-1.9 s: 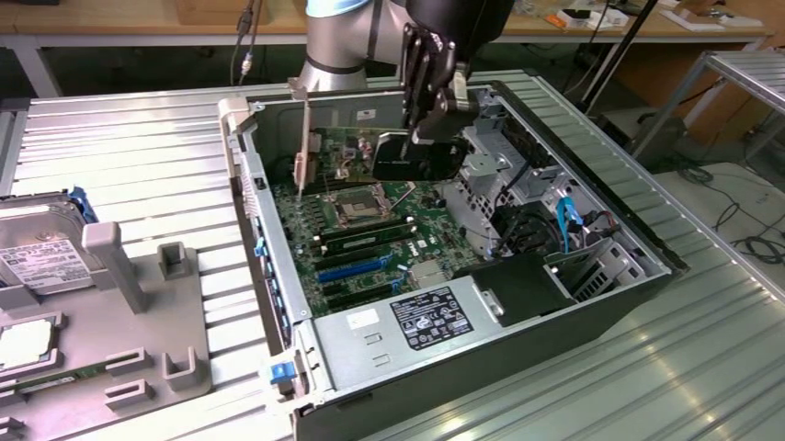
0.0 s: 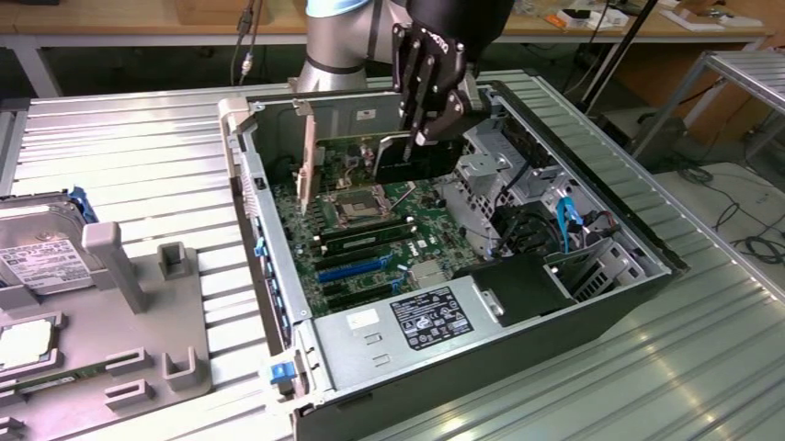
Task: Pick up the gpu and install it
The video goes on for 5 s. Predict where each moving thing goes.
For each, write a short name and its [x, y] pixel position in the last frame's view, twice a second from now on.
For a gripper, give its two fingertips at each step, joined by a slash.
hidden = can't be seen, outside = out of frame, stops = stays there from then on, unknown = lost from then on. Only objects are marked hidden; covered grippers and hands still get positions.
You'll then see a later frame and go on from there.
green graphics card with black cooler: [375, 159] [374, 162] [373, 166] [372, 174] [372, 178] [372, 179] [372, 183] [372, 186] [372, 189] [372, 192] [370, 198]
gripper: [405, 143]/[412, 155] [403, 142]/[409, 154] [401, 152]/[408, 164] [399, 160]/[406, 172] [399, 162]/[405, 174] [397, 165]/[403, 176] [397, 167]/[403, 179] [399, 169]/[405, 180] [399, 169]/[405, 180] [398, 174]/[404, 186] [396, 182]/[402, 193]

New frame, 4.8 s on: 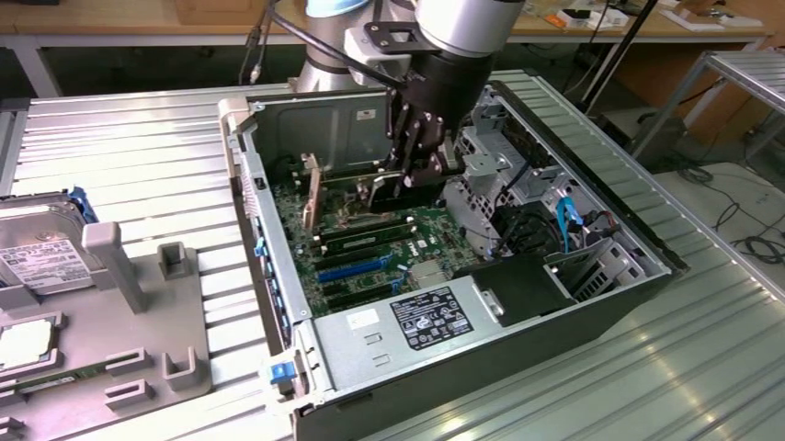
green graphics card with black cooler: [370, 197] [370, 200] [369, 201] [369, 201] [369, 202] [369, 203] [367, 208] [365, 214] [362, 220] [359, 228] [356, 235]
gripper: [397, 179]/[403, 190] [395, 184]/[401, 195] [395, 184]/[401, 195] [395, 184]/[401, 196] [395, 184]/[401, 196] [395, 185]/[401, 196] [394, 191]/[400, 202] [391, 197]/[397, 209] [386, 206]/[391, 217] [383, 212]/[388, 223] [381, 219]/[386, 230]

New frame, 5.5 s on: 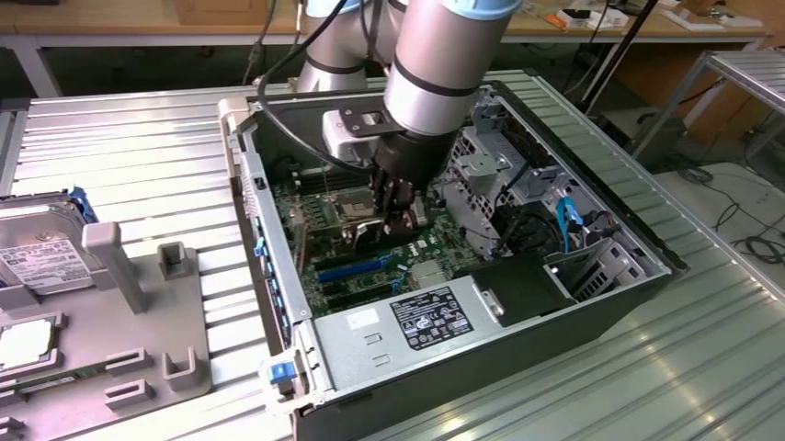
green graphics card with black cooler: [355, 239] [350, 243] [347, 247] [345, 248] [343, 249] [343, 249] [343, 250] stops
gripper: [379, 224]/[384, 235] [372, 230]/[377, 242] [368, 233]/[373, 244] [364, 235]/[369, 246] [364, 236]/[368, 247] [364, 236]/[369, 247] [364, 236]/[369, 247] [363, 238]/[368, 249] stops

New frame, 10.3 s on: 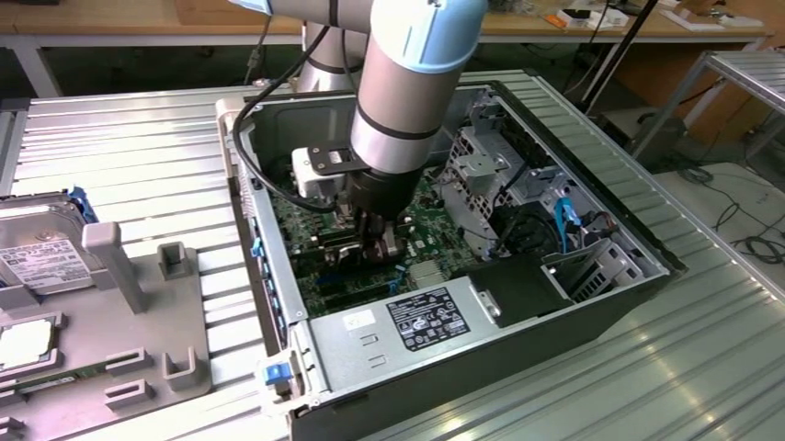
gripper: [357, 250]/[361, 261] [357, 251]/[361, 262] [357, 251]/[361, 262] [355, 245]/[363, 267] [357, 231]/[367, 259] [359, 217]/[370, 245] [362, 226]/[367, 237] [364, 231]/[364, 232] [364, 231]/[364, 232] [357, 236]/[357, 236] [348, 244]/[348, 245]

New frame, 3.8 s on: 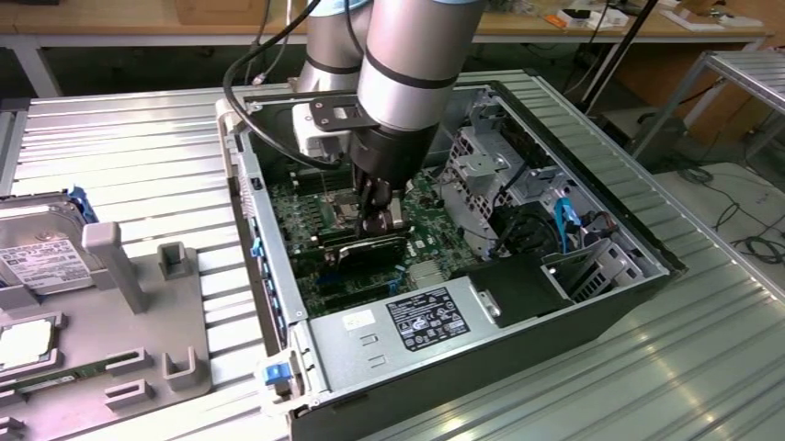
gripper: [364, 231]/[364, 232] [362, 232]/[363, 233] [349, 243]/[349, 243] [347, 245]/[347, 245] [347, 246]/[347, 247] [346, 247]/[347, 247] [348, 251]/[348, 251] [345, 249]/[345, 249] [344, 249]/[344, 249] [344, 248]/[344, 248] [342, 237]/[342, 238]

